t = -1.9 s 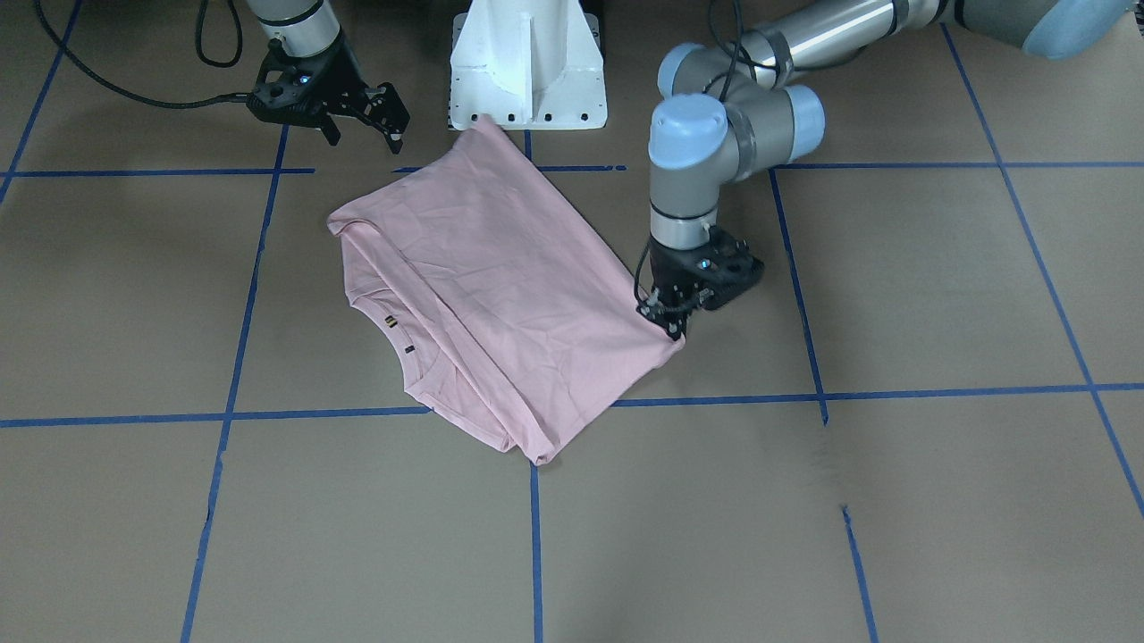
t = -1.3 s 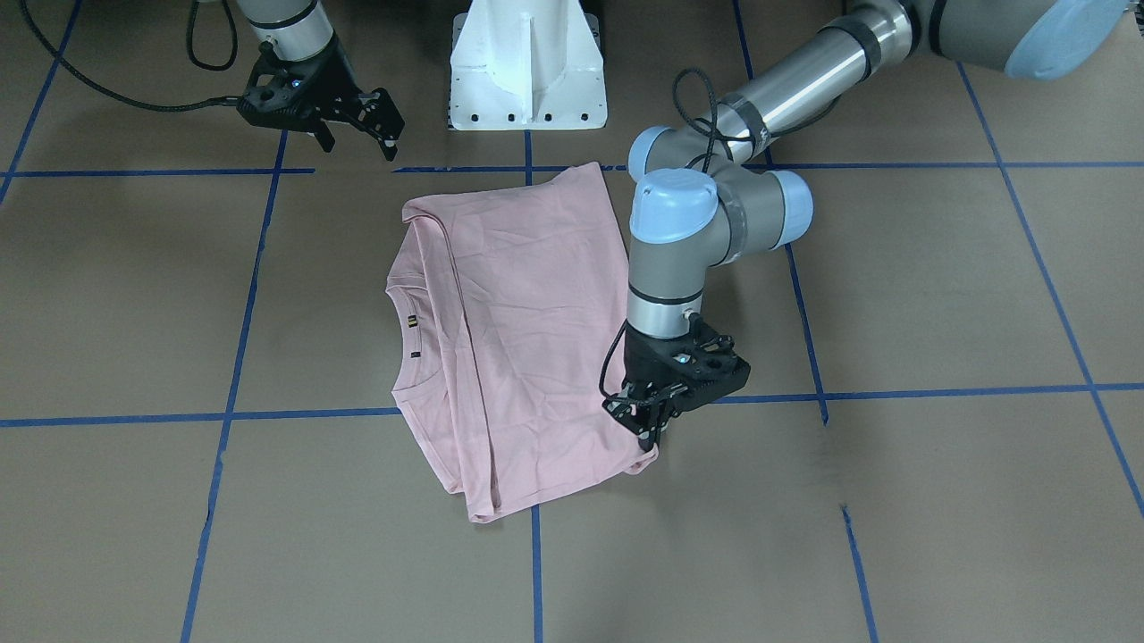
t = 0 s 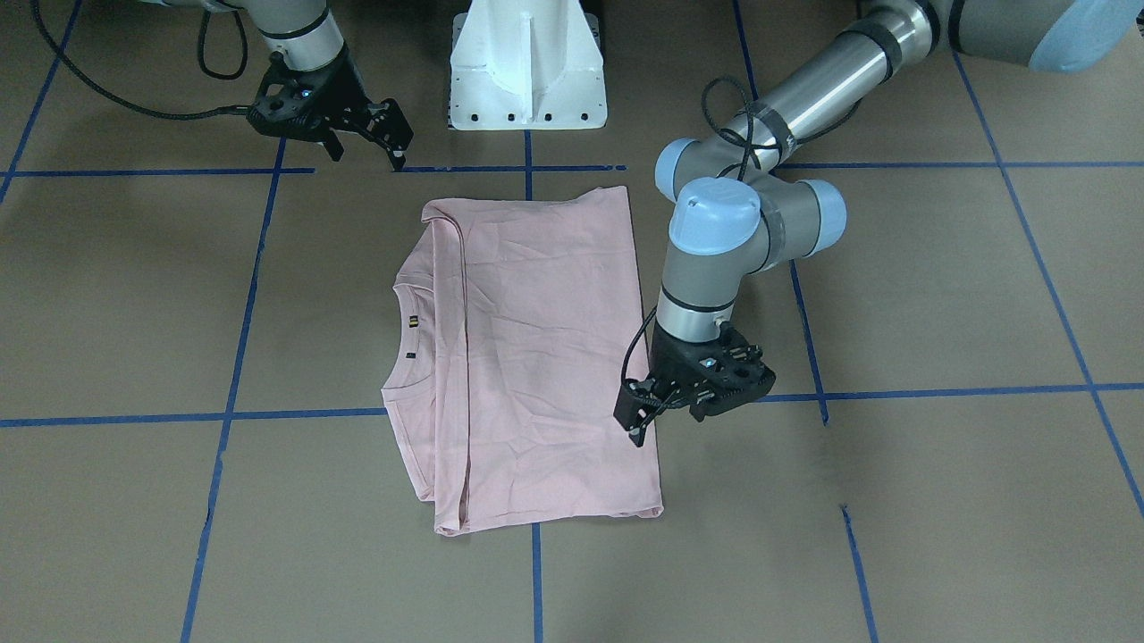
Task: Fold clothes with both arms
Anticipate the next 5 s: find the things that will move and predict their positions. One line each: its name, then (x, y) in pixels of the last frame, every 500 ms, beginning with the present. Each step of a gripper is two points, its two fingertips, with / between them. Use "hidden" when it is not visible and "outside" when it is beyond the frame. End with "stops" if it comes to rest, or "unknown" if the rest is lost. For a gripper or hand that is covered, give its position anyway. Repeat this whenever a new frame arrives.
robot's left gripper: (691, 427)/(635, 449) (684, 274)/(639, 302) (642, 197)/(606, 227) (635, 185)/(600, 215) (631, 185)/(601, 212) (617, 199)/(612, 203) (614, 195)/(613, 196) stops
robot's right gripper: (402, 171)/(344, 163) (403, 172)/(346, 165) (402, 173)/(345, 165) (401, 174)/(343, 167) (400, 174)/(342, 167) (400, 175)/(342, 167) (402, 181)/(345, 173) (440, 219)/(386, 204) (457, 246)/(408, 223) (467, 243)/(420, 220) (470, 236)/(422, 213)

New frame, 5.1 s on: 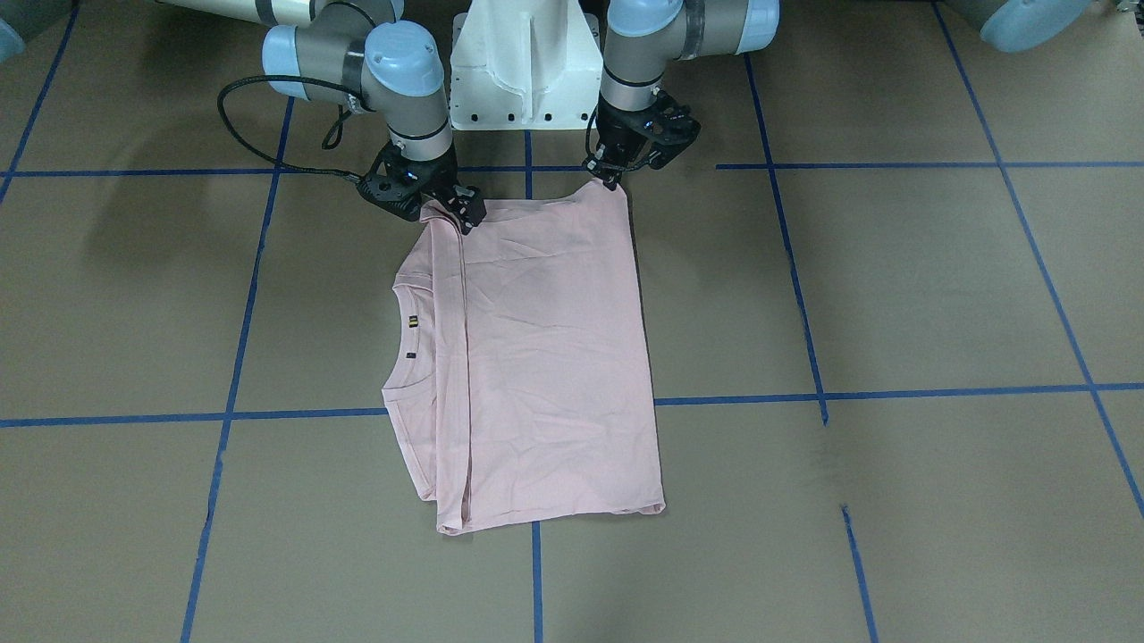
pink t-shirt: (527, 359) (527, 358) (527, 358) (527, 357) (527, 357) (527, 357) (527, 357) (525, 353) (523, 349) (524, 342) (528, 329)
robot's right gripper: (470, 236)/(422, 213) (464, 234)/(431, 219) (465, 231)/(437, 217) (454, 224)/(452, 223) (453, 225)/(450, 223) (467, 230)/(430, 214) (471, 231)/(424, 210) (465, 230)/(431, 215) (452, 226)/(446, 223) (454, 223)/(451, 222) (458, 213)/(455, 212)

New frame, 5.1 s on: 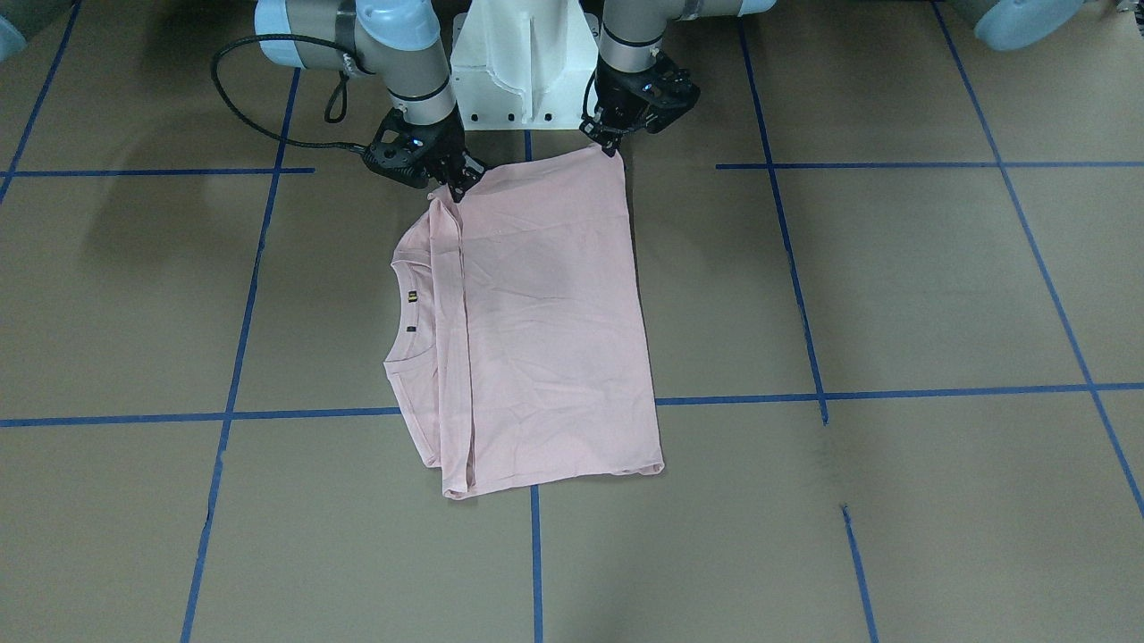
pink t-shirt: (529, 325) (531, 306) (533, 290) (534, 326) (532, 342) (530, 357) stops
robot's left gripper: (610, 157)/(609, 157) (613, 126)/(612, 127) (620, 148)/(619, 149) (628, 195)/(627, 196) (630, 234)/(628, 235) (674, 341)/(642, 359) (708, 350)/(654, 381) (704, 343)/(652, 373) (783, 373)/(725, 402) (1045, 406)/(969, 424) outside
robot's right gripper: (461, 204)/(459, 203) (470, 165)/(467, 164) (463, 194)/(460, 194) (468, 260)/(465, 259) (470, 300)/(467, 299) (481, 413)/(459, 405) (480, 468)/(421, 443) (440, 492)/(372, 470) (248, 539)/(165, 523) outside outside

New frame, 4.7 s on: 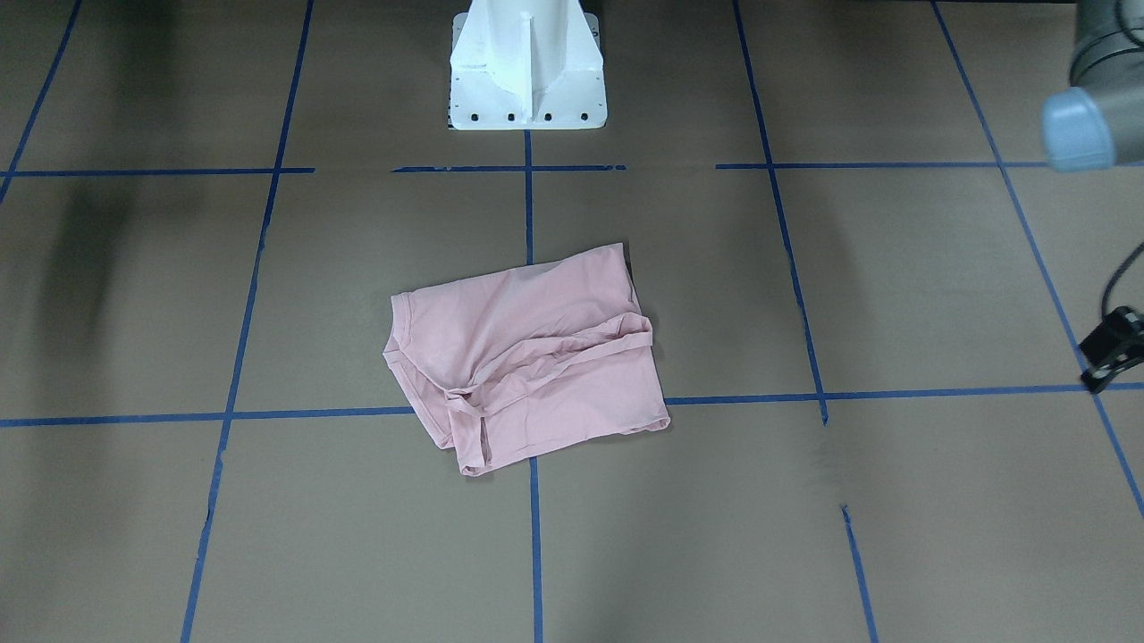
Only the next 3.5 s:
robot's left gripper: outside/(1081, 393) outside outside outside stops

